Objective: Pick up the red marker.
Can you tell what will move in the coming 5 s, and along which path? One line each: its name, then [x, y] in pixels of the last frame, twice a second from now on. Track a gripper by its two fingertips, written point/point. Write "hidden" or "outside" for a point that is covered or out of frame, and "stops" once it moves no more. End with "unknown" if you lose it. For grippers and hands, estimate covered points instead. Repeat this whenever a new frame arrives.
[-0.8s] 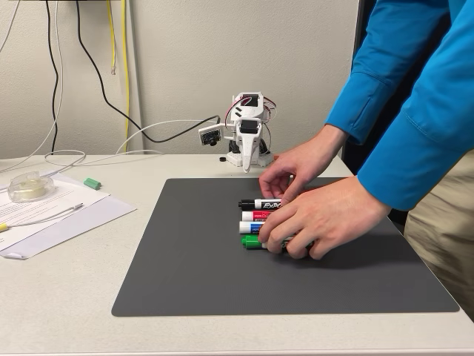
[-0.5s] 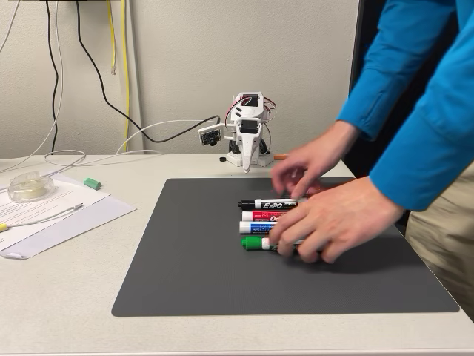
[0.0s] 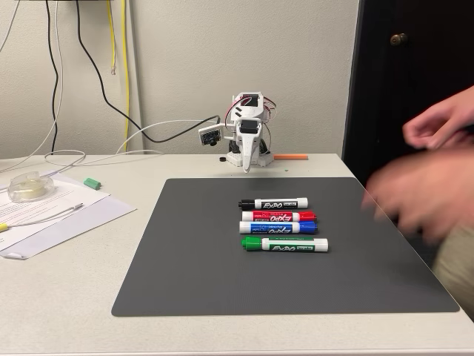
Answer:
white robot gripper: [247, 172]/[247, 169] [247, 172]/[247, 169] [247, 172]/[247, 169] [247, 173]/[247, 170] [248, 174]/[248, 171] [251, 181]/[251, 176] [258, 195]/[258, 189] [265, 209]/[265, 201] [269, 218]/[268, 210] [271, 220]/[270, 213] [271, 214]/[270, 207]

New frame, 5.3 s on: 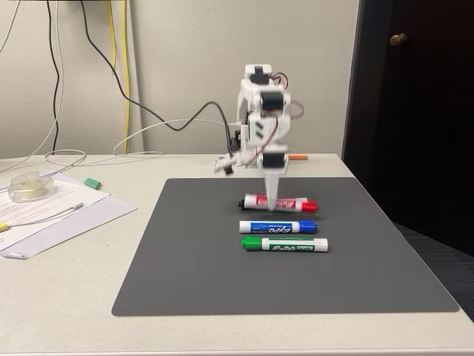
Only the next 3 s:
red marker: [281, 203] [274, 154] [267, 105] [263, 96] stops
white robot gripper: [271, 211]/[270, 203] [264, 156]/[263, 156] [257, 101]/[256, 109] [253, 91]/[253, 100] stops

